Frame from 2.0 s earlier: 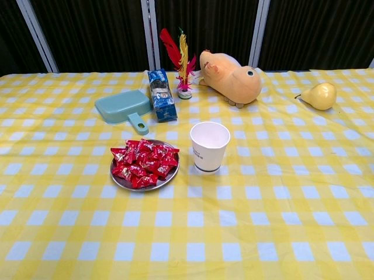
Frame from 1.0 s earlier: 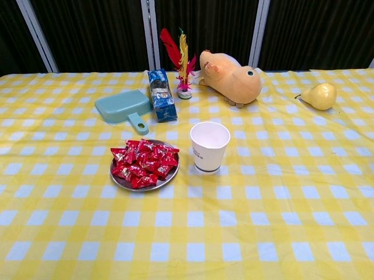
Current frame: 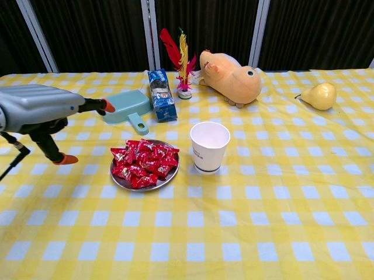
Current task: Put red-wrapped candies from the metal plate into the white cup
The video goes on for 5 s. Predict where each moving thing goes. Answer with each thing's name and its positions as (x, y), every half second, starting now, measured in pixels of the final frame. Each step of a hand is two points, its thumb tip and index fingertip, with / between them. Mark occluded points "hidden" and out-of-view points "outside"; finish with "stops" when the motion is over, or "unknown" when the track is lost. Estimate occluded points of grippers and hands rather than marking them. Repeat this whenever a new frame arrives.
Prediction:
red-wrapped candy: (123, 171) (123, 171) (122, 171) (121, 172) (119, 150) (146, 116) (186, 163) stops
red-wrapped candy: (145, 147) (146, 149) (148, 156) (149, 155) (139, 133) (171, 102) (221, 115) (239, 171) stops
red-wrapped candy: (144, 160) (144, 160) (143, 163) (139, 165) (134, 142) (165, 110) (213, 123) (220, 125) (217, 135) (213, 147) (213, 147)
red-wrapped candy: (131, 150) (132, 151) (133, 154) (133, 155) (130, 131) (152, 105) (194, 117) (199, 123) (206, 143) (203, 146) (203, 146)
red-wrapped candy: (158, 153) (159, 153) (162, 156) (159, 160) (158, 160) (157, 161) (154, 160) stops
left five-fingered robot hand: (78, 160)/(115, 110) (119, 173)/(150, 130) (134, 181)/(156, 151) (134, 176)/(150, 156) (136, 149)/(144, 132) (169, 118)/(177, 102) (213, 129)/(221, 113) (223, 132)/(224, 124) (222, 138)/(224, 128) (216, 129)/(222, 118) (167, 124)/(185, 85)

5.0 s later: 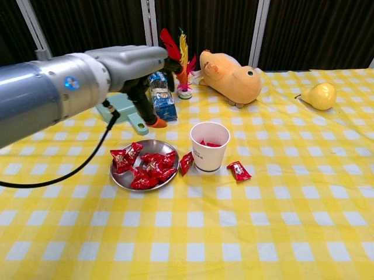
red-wrapped candy: (144, 183) (144, 183) (143, 183) (139, 181) (137, 183) stops
red-wrapped candy: (153, 159) (153, 159) (152, 160) (149, 158) (133, 142) (147, 122) (183, 117) (205, 129) (209, 146) hidden hidden
left five-fingered robot hand: (167, 124)/(185, 85) (114, 167)/(139, 128) (135, 180)/(154, 148) (145, 176)/(156, 157) (137, 153)/(140, 144) (152, 131)/(153, 126) (185, 126)/(187, 121) (207, 137)/(210, 129) (210, 136)/(217, 123) (193, 135)/(203, 116) (144, 164)/(161, 134)

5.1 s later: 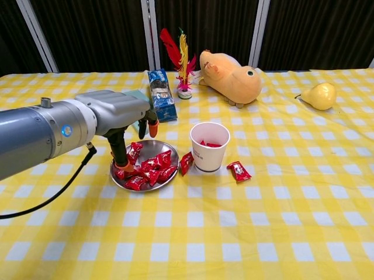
red-wrapped candy: (136, 183) (137, 185) (130, 185) (112, 194) stops
red-wrapped candy: (164, 159) (164, 159) (143, 164) (140, 147) (155, 113) (192, 126) (208, 142) (209, 146) hidden hidden hidden
left five-fingered robot hand: (134, 169)/(153, 137) (146, 180)/(162, 153) (146, 177)/(151, 164) (149, 154)/(149, 147) (167, 120)/(167, 114) (206, 127)/(207, 118) (220, 135)/(224, 120) (201, 136)/(208, 115) (162, 133)/(170, 111) (164, 152)/(169, 133) (183, 161)/(184, 145)

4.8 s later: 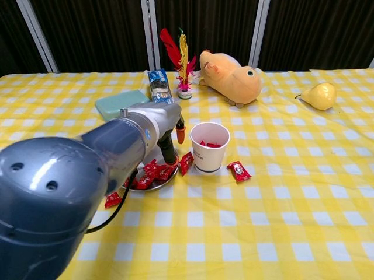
red-wrapped candy: (186, 163) (186, 163) (186, 163) (187, 164) (189, 164) (186, 160) (184, 138) (200, 112) (207, 129) (209, 141) (210, 143)
left five-fingered robot hand: (178, 159)/(181, 143) (189, 164)/(190, 148) (186, 167)/(187, 153) (186, 172)/(187, 157) (190, 172)/(191, 158) (188, 167)/(189, 155) (186, 145)/(187, 135) (200, 119)/(203, 108) (207, 135)/(209, 123) (205, 136)/(207, 121) (164, 142)/(175, 116)

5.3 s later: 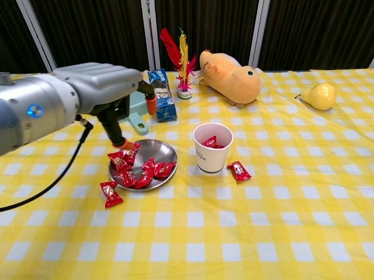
red-wrapped candy: (112, 194) (112, 194) (112, 194) (103, 194) (96, 193) (93, 195) (103, 170) (151, 121) (204, 124) (211, 138) (215, 140)
left five-fingered robot hand: (134, 147)/(152, 114) (93, 192)/(121, 165) (88, 215)/(118, 192) (86, 216)/(112, 195) (82, 210)/(103, 191) (84, 202)/(98, 189) (101, 173)/(106, 166) (149, 125)/(154, 117) (200, 129)/(204, 121) (209, 141)/(218, 123) (197, 136)/(211, 112)

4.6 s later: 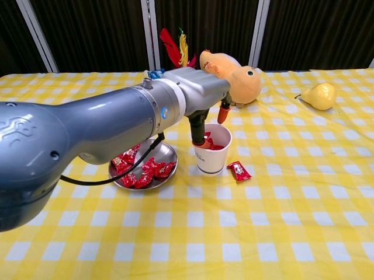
white paper cup: (212, 149) (213, 148) (213, 148) (213, 149) (213, 148) (217, 166) (204, 175) (197, 178) stops
red-wrapped candy: (209, 144) (211, 144) (211, 144) (211, 145) (211, 145) (215, 163) (203, 172) (197, 177) stops
red-wrapped candy: (210, 141) (216, 139) (216, 139) (217, 140) (217, 140) (221, 157) (210, 166) (204, 171) stops
red-wrapped candy: (217, 148) (217, 148) (217, 148) (218, 149) (219, 149) (223, 166) (212, 175) (206, 180) stops
red-wrapped candy: (206, 147) (206, 147) (206, 147) (206, 147) (206, 146) (208, 163) (197, 171) (191, 176) stops
left five-fingered robot hand: (209, 143)/(220, 123) (194, 134)/(209, 110) (197, 143)/(216, 116) (201, 151)/(222, 124) (203, 153)/(222, 128) (203, 171)/(227, 144) (190, 179)/(218, 153) (180, 191)/(217, 155) (194, 157)/(236, 113) (198, 137)/(234, 103) (204, 138)/(232, 117)

